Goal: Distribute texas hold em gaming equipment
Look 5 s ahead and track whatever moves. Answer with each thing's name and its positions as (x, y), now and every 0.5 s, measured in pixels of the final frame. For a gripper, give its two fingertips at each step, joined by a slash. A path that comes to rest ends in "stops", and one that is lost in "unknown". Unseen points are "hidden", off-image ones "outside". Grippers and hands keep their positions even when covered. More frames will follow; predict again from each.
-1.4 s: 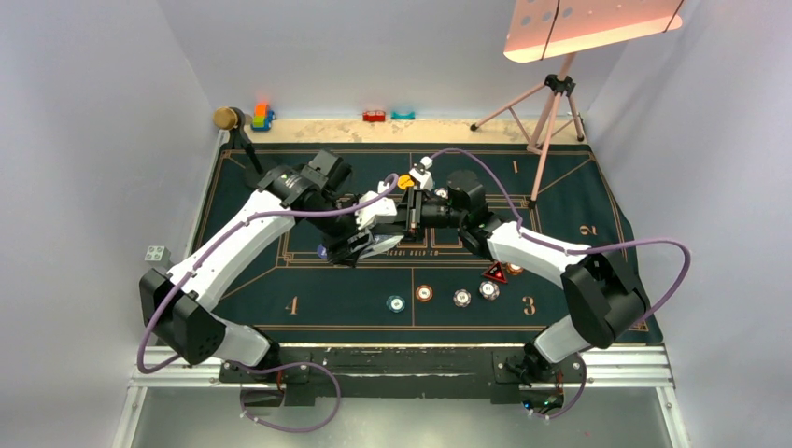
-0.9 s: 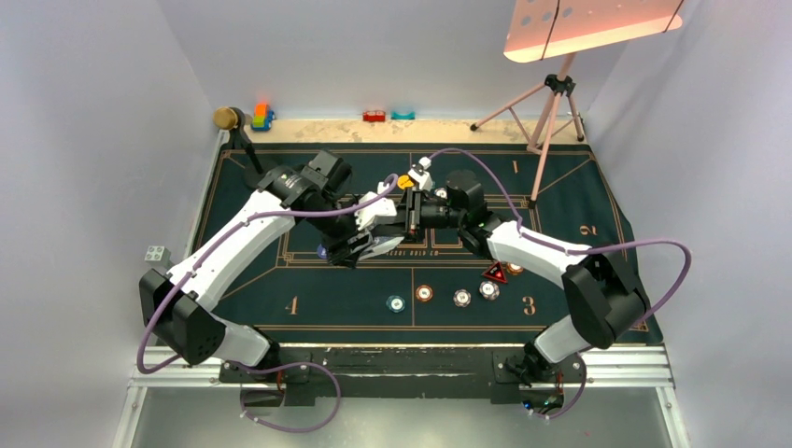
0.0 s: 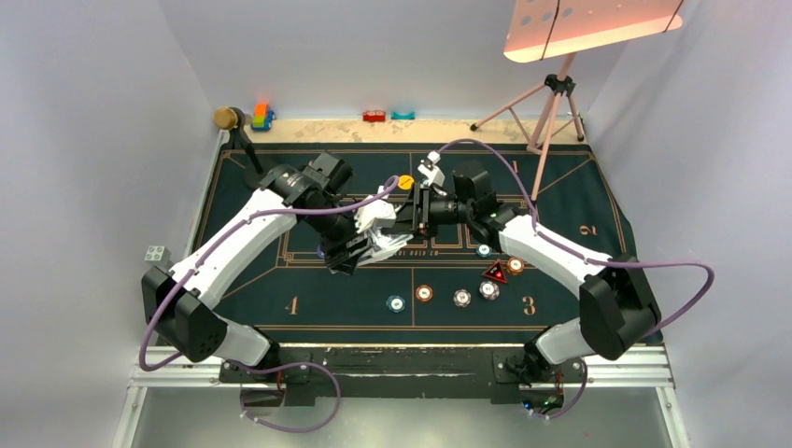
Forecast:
blue-backed playing card: (389, 241) (391, 236) (394, 232) (399, 226) (404, 219) (405, 186) (379, 190) hidden (321, 244) stops
robot's right gripper: (384, 231)/(389, 235) (389, 228)/(395, 232) (397, 221)/(404, 224) (409, 214)/(411, 215) (415, 207)/(415, 207) (414, 185)/(414, 185) (389, 174)/(389, 174) (333, 212)/(333, 212) (319, 216)/(333, 221) (382, 162)/(399, 172) (407, 196)/(420, 201)

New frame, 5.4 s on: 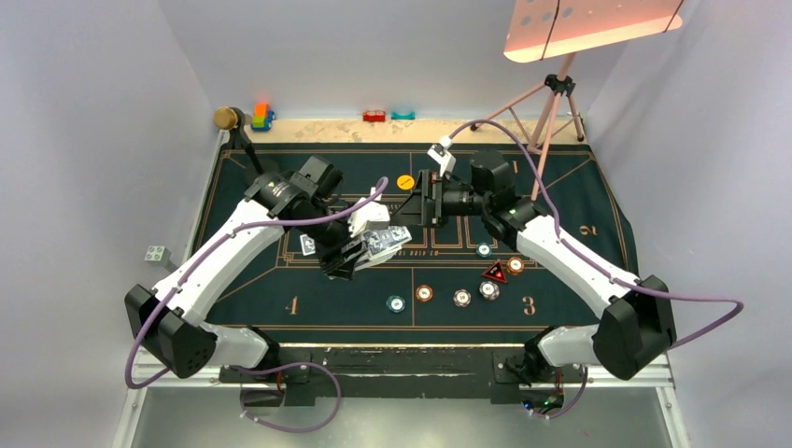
blue-backed playing card: (386, 240) (387, 241) (395, 235) (420, 232) (430, 211) (419, 167) stops
robot's right gripper: (388, 221)/(401, 224) (395, 228)/(400, 229) (404, 225)/(404, 225) (436, 205)/(436, 205) (441, 222)/(441, 222) (427, 158)/(427, 158) (427, 164)/(429, 166) (431, 151)/(450, 162) (397, 206)/(414, 211) (381, 231)/(396, 234) (383, 235)/(391, 237)

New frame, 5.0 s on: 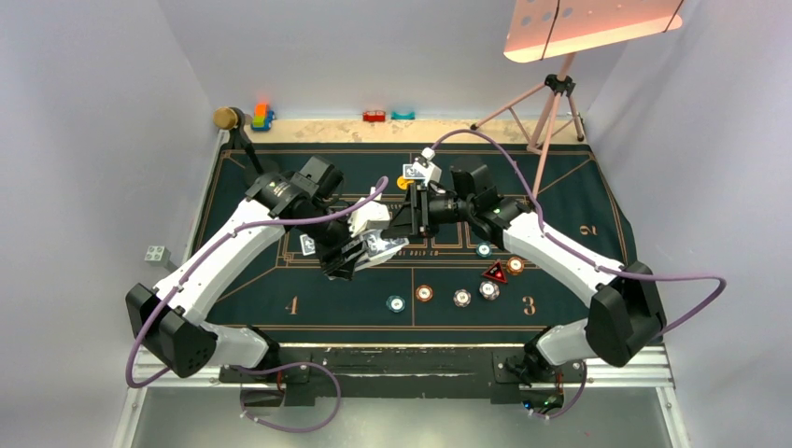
blue-backed playing card: (384, 244) (388, 241) (394, 237) (417, 230) (442, 250) (450, 285) (458, 283) stops
robot's right gripper: (383, 235)/(391, 237) (392, 229)/(399, 230) (401, 223)/(402, 223) (423, 207)/(423, 207) (449, 245)/(449, 245) (452, 273)/(452, 273) (466, 269)/(472, 271) (465, 238)/(486, 245) (411, 225)/(427, 228) (377, 242)/(395, 243) (379, 242)/(390, 243)

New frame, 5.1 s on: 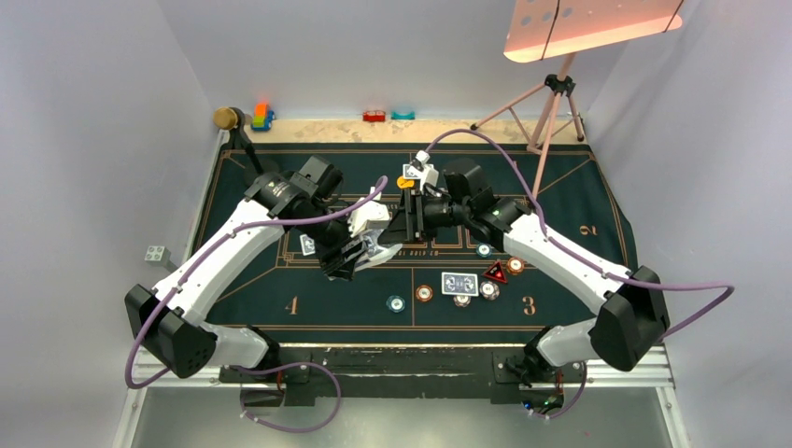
blue-backed playing card: (380, 244) (384, 234) (388, 227) (391, 221) (391, 215) (388, 224) (384, 214) (375, 185) hidden hidden hidden
robot's right gripper: (380, 240)/(390, 241) (389, 233)/(394, 234) (393, 225)/(399, 225) (398, 220)/(401, 220) (399, 205)/(401, 205) (402, 223)/(402, 223) (399, 216)/(399, 216) (399, 178)/(399, 178) (357, 207)/(357, 207) (328, 212)/(331, 213) (337, 202)/(355, 209)

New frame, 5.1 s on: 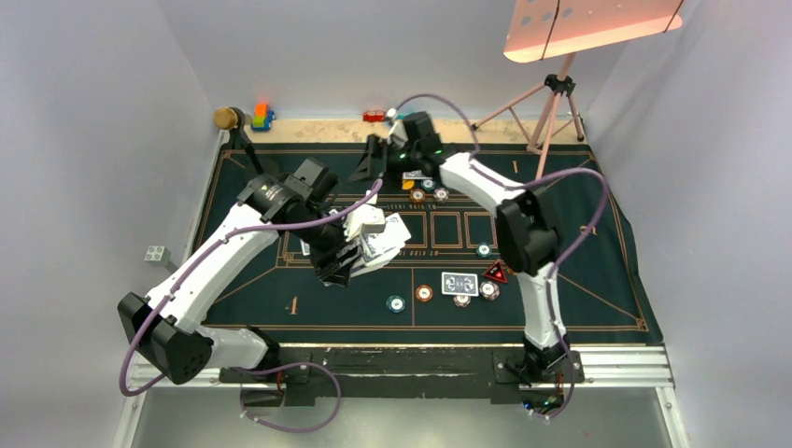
blue-backed playing card: (387, 234) (387, 234) (388, 234) (388, 235) (384, 268) (334, 325) stops
robot's right gripper: (350, 180)/(369, 187) (401, 187)/(419, 194) (404, 216)/(418, 219) (395, 221)/(404, 224) (399, 221)/(400, 221) (400, 218)/(406, 220) (383, 220)/(396, 222) (381, 234)/(392, 235) (387, 233)/(393, 233) (392, 228)/(395, 229) (395, 222)/(395, 222)

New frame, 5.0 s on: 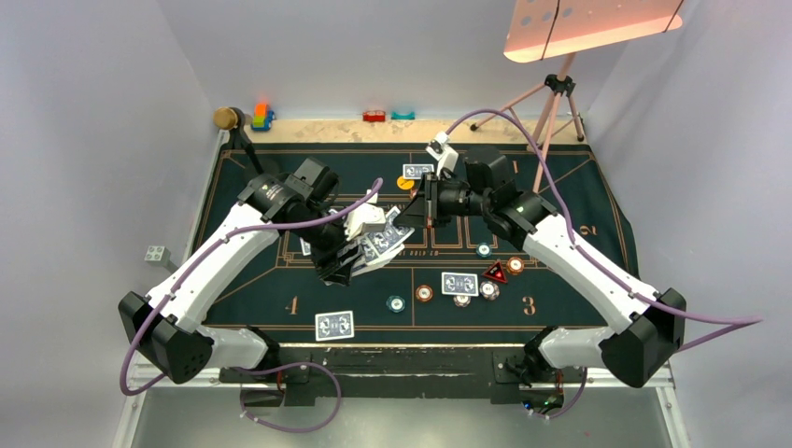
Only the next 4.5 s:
blue-backed playing card: (390, 230) (403, 206) (412, 152) (407, 157) (407, 166) stops
robot's right gripper: (395, 222)/(395, 222) (411, 195)/(411, 195) (418, 142)/(418, 142) (411, 150)/(411, 150) (410, 164)/(422, 171) (416, 128)/(438, 138) (391, 208)/(409, 211) (370, 237)/(387, 238) (378, 240)/(387, 241) (382, 234)/(392, 233)

